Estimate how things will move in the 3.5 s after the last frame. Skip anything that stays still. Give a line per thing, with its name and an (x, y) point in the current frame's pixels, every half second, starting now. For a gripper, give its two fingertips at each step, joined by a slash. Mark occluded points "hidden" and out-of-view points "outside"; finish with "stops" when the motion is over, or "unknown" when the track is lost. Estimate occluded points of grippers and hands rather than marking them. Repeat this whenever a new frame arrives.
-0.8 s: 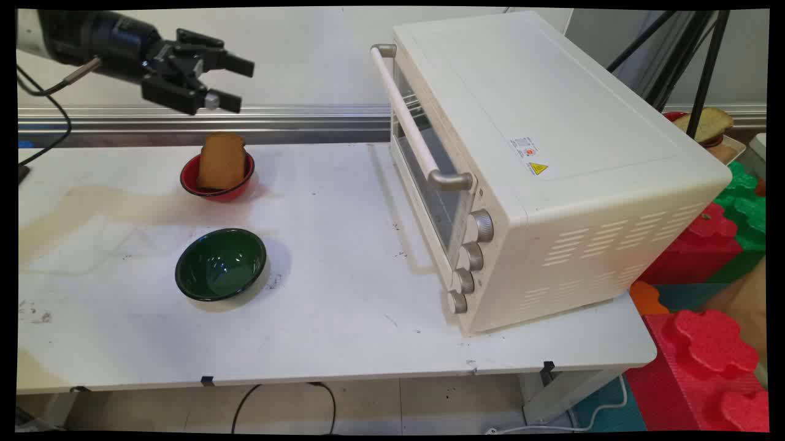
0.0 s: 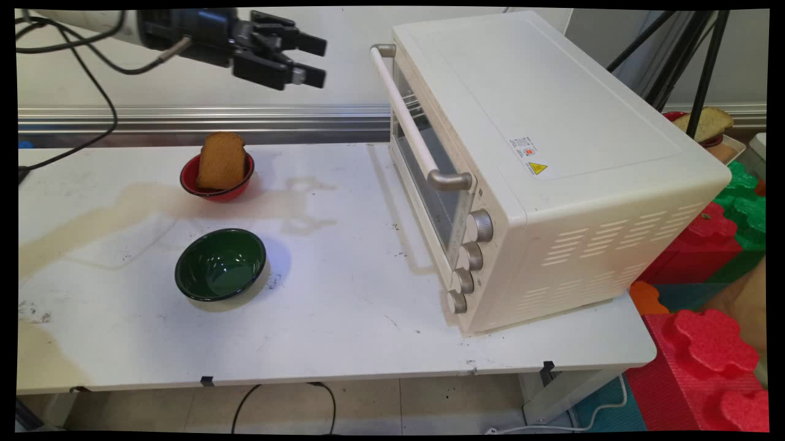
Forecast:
white toaster oven door with glass window and handle: (424, 163) (424, 163) (424, 163) (424, 163) (422, 164) (415, 167) (402, 173) (390, 180)
black robot gripper: (325, 48)/(324, 78) (359, 60)/(363, 92) (389, 72)/(393, 95) (409, 88)/(408, 99) (414, 99)/(410, 108) (406, 106)/(402, 114) (385, 118)/(381, 126) (365, 132)/(362, 141)

